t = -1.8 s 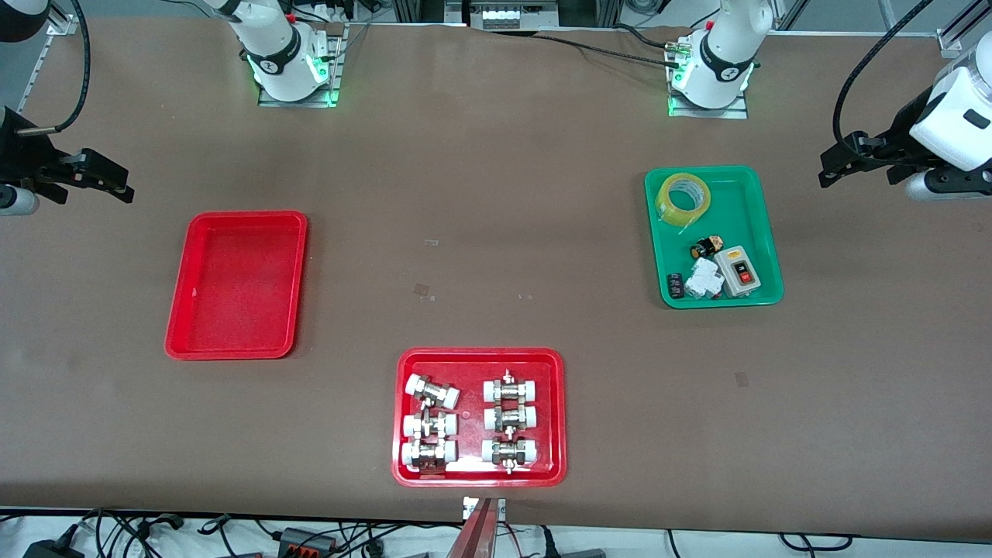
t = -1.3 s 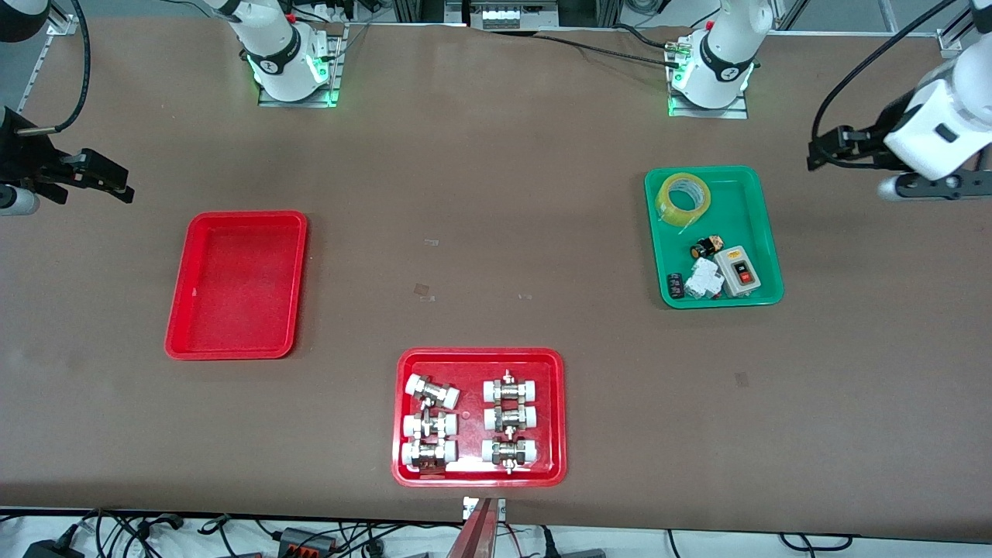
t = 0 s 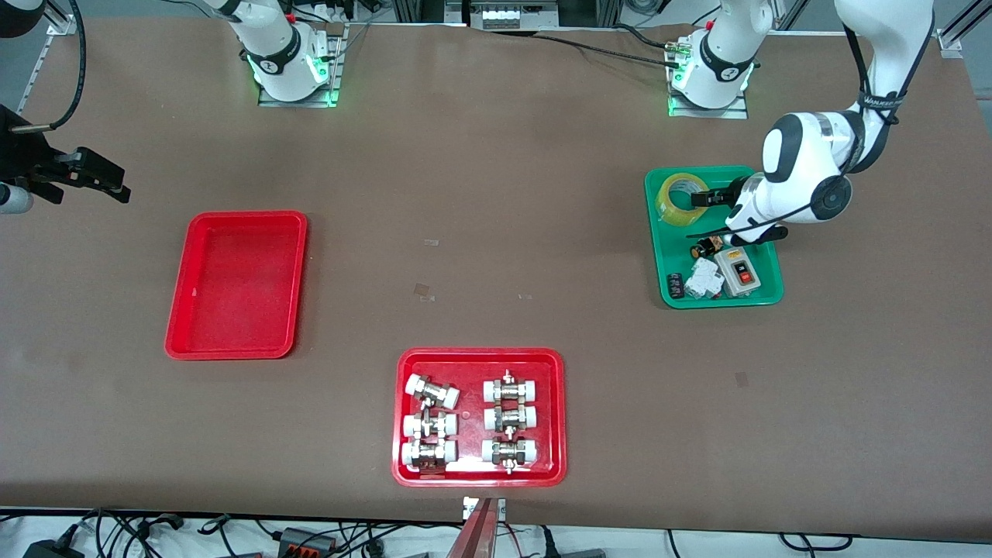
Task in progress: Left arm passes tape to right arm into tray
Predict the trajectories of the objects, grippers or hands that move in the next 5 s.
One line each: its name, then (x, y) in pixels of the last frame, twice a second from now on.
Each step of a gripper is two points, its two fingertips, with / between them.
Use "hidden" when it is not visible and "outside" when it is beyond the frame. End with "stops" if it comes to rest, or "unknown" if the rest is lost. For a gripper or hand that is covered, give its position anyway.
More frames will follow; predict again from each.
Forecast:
yellow tape roll: (684, 198) (684, 198) (686, 200) (676, 205) (601, 189) (515, 176) (472, 189) (452, 201) stops
robot's left gripper: (693, 197)/(728, 191) (692, 193)/(718, 187) (698, 191)/(706, 190) (713, 199)/(722, 198) (628, 189)/(636, 188) (493, 155)/(503, 155) (467, 187)/(476, 185) (472, 192)/(480, 190) stops
robot's right gripper: (63, 198)/(125, 197) (63, 197)/(125, 197) (63, 197)/(125, 197) (62, 197)/(124, 197) (62, 197)/(124, 197) (72, 199)/(133, 197) (159, 210)/(210, 202) (289, 195)/(330, 170) (374, 201)/(417, 175) (402, 206)/(444, 181) (417, 205)/(460, 179)

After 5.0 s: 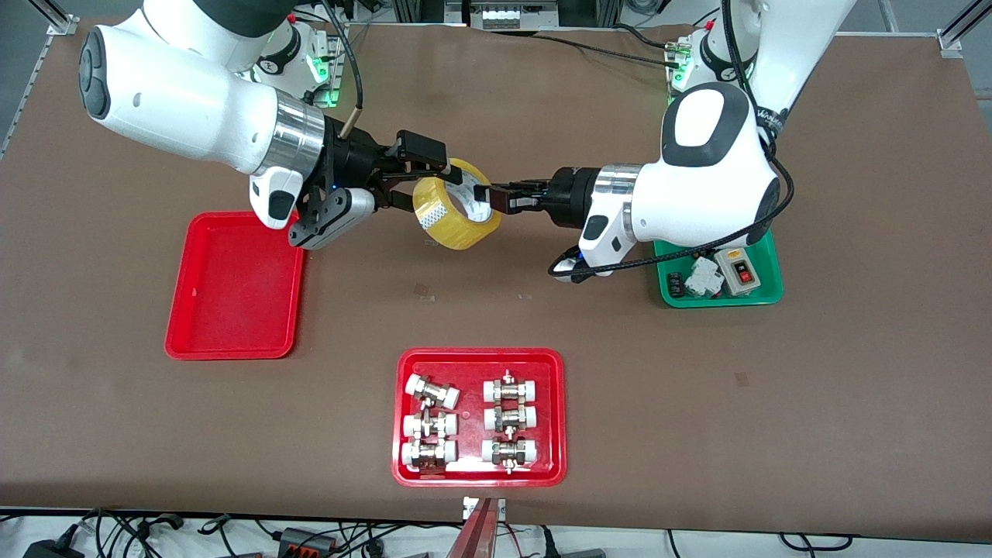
yellow tape roll: (457, 205) (458, 204) (460, 203) (443, 210) (370, 241) (297, 272) (234, 296) (235, 289) stops
robot's left gripper: (474, 193)/(483, 191) (474, 193)/(483, 191) (476, 193)/(484, 191) (509, 187)/(533, 181) (649, 184)/(699, 186) (737, 191)/(791, 200) (767, 181)/(827, 198) (810, 186)/(874, 199) (821, 188)/(886, 199) (823, 192)/(890, 195) (819, 198)/(883, 201)
robot's right gripper: (416, 205)/(459, 179) (421, 204)/(460, 181) (428, 204)/(454, 189) (430, 204)/(455, 189) (399, 228)/(423, 217) (277, 291)/(292, 293) (214, 289)/(220, 291) (219, 280)/(222, 280) (226, 276)/(228, 275) (224, 275)/(230, 271) (185, 276)/(205, 270)

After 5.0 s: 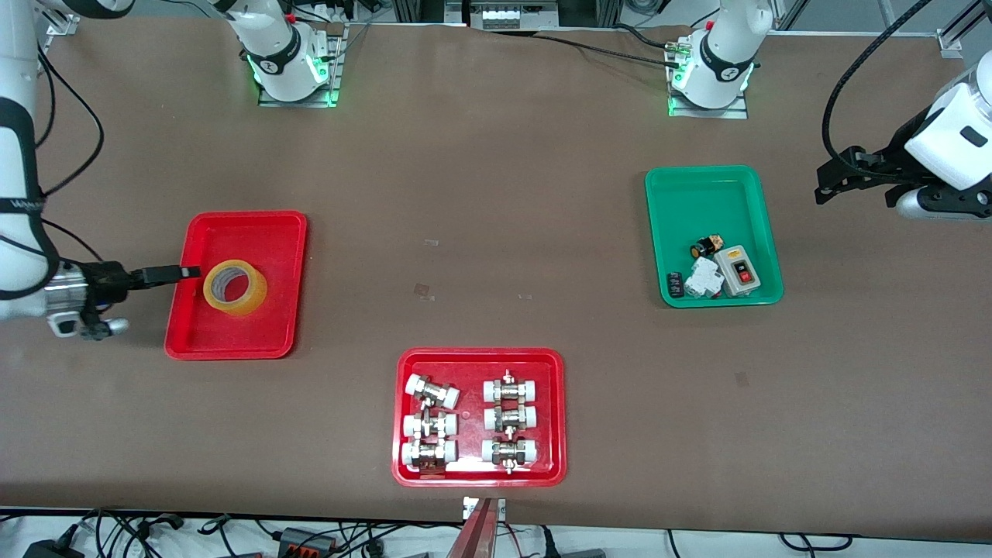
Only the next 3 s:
robot's right gripper: (181, 276)/(202, 270) (118, 273)/(159, 272) (81, 271)/(140, 268) (59, 278)/(122, 278) (45, 256)/(109, 258) (67, 236)/(128, 237) (68, 215)/(129, 216)

